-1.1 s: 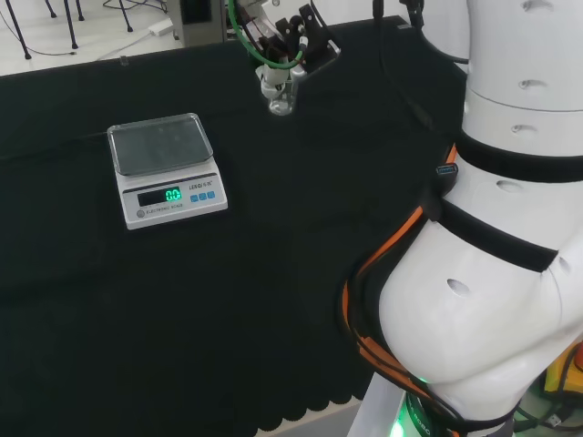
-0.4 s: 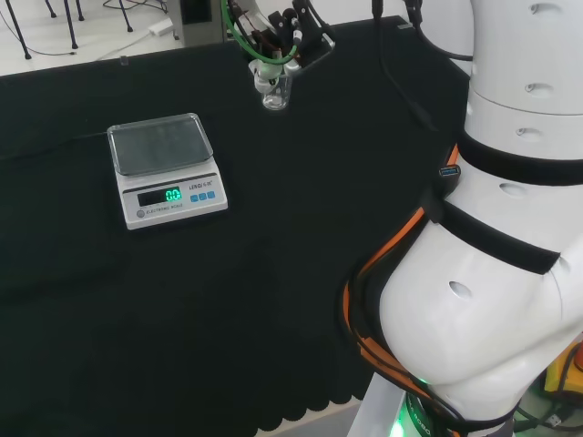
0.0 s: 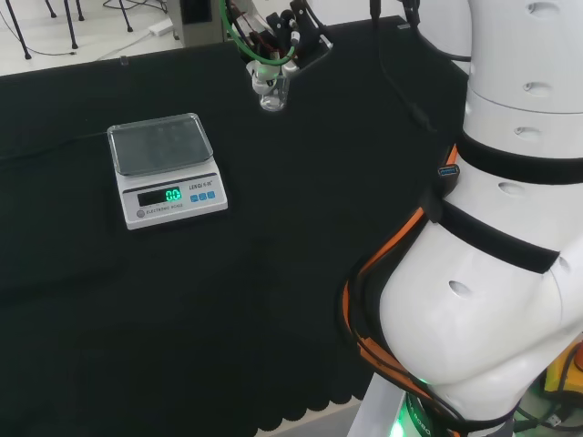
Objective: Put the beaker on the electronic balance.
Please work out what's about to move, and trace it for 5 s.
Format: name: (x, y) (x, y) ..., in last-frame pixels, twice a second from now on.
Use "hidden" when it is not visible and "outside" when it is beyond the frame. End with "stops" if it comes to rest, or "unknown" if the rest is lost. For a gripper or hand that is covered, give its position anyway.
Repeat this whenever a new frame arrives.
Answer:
clear glass beaker: (273, 91) (263, 90) (236, 87) (210, 98) (185, 109) (163, 119) (158, 121) (155, 126) (157, 132) stops
robot's hand: (261, 82) (251, 81) (219, 79) (183, 84) (156, 98) (150, 114) (144, 113) (141, 119) (144, 126) stops

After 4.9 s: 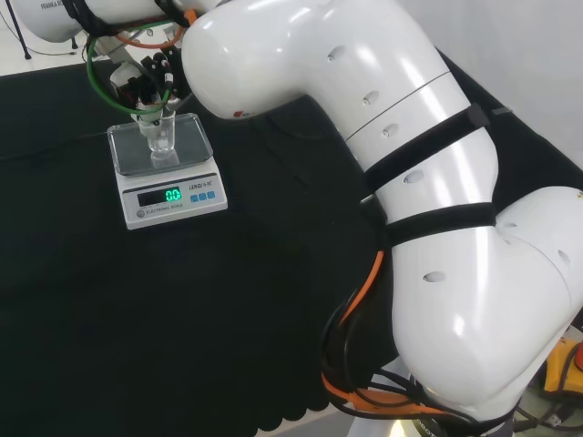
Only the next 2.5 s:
robot's hand: (146, 124) (148, 128) (131, 118) (122, 94) (146, 74) (177, 41)

